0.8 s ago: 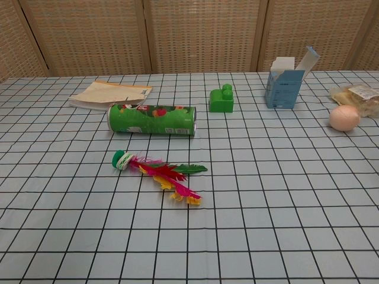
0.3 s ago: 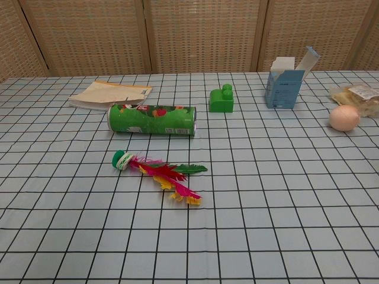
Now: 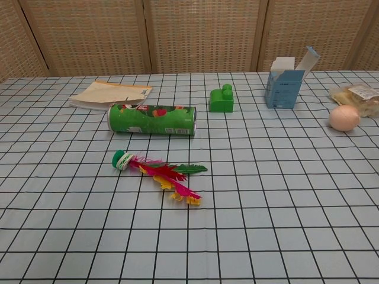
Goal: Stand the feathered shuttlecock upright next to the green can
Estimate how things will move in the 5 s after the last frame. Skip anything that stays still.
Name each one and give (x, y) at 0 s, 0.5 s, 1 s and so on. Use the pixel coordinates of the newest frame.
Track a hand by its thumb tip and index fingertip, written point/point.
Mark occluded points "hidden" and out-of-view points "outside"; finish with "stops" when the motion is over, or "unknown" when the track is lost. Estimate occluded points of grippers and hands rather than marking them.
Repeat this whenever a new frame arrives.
colorful feathered shuttlecock: (159, 173) (159, 173) (159, 173) (159, 173) (159, 173) (159, 173) (159, 173) (162, 173) (152, 153) (136, 126) (144, 125)
five-fingered robot hand: outside (17, 164)/(70, 88) (73, 166)/(119, 107) (139, 182)/(169, 147) (167, 193)/(184, 172) (179, 198)/(191, 185) (185, 202)/(194, 192) (191, 198)/(195, 193) (171, 157)/(176, 152) (131, 112)/(138, 106) (115, 97)/(123, 90)

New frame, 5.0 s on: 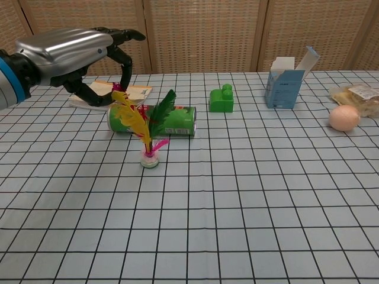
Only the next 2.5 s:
colorful feathered shuttlecock: (144, 125) (128, 123) (117, 116) (102, 117) (83, 116) (81, 116)
five-fingered robot hand: (115, 97)/(123, 90) (97, 96)/(105, 89) (87, 88)/(94, 81) (71, 90)/(79, 84) (57, 105)/(80, 56) (32, 94)/(53, 16)

